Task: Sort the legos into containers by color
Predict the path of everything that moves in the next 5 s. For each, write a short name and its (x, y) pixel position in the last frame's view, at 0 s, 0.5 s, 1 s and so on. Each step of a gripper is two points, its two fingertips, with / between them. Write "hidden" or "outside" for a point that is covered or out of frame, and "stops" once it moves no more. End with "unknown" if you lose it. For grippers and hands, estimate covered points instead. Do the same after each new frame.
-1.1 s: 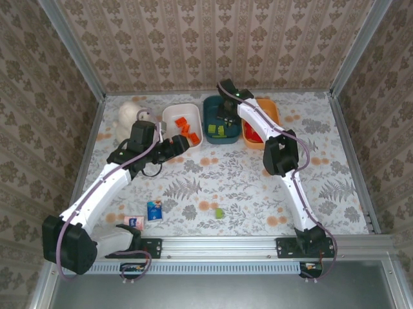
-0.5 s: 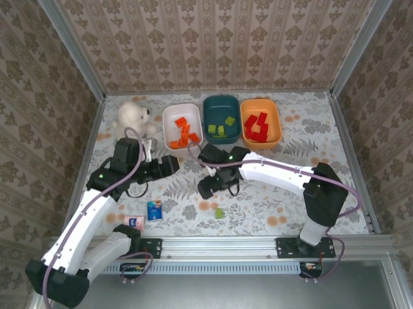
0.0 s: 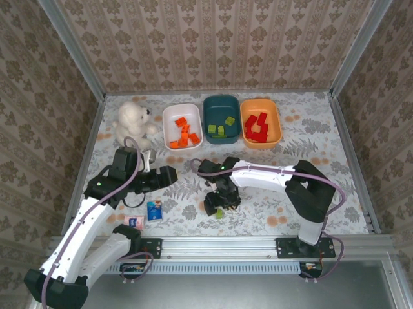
green lego brick: (219, 213) (219, 213) hidden hidden (230, 130) (231, 133) stops
robot's left gripper: (161, 181)/(176, 176) (163, 190)/(177, 184) (170, 181)/(181, 174) (176, 140)/(186, 130) (178, 134)/(188, 124) (177, 135)/(188, 126) (168, 154)/(181, 146) (155, 178)/(173, 168) (109, 172)/(133, 164) (115, 156)/(137, 151) (121, 153)/(143, 150)
robot's right gripper: (213, 213)/(228, 208) (215, 215)/(224, 213) (214, 180)/(219, 179) (222, 122)/(227, 122) (229, 127)/(233, 127) (225, 127)/(237, 127) (232, 123)/(254, 123) (267, 160)/(294, 162) (296, 149)/(320, 157) (285, 142)/(308, 146) (282, 146)/(305, 149)

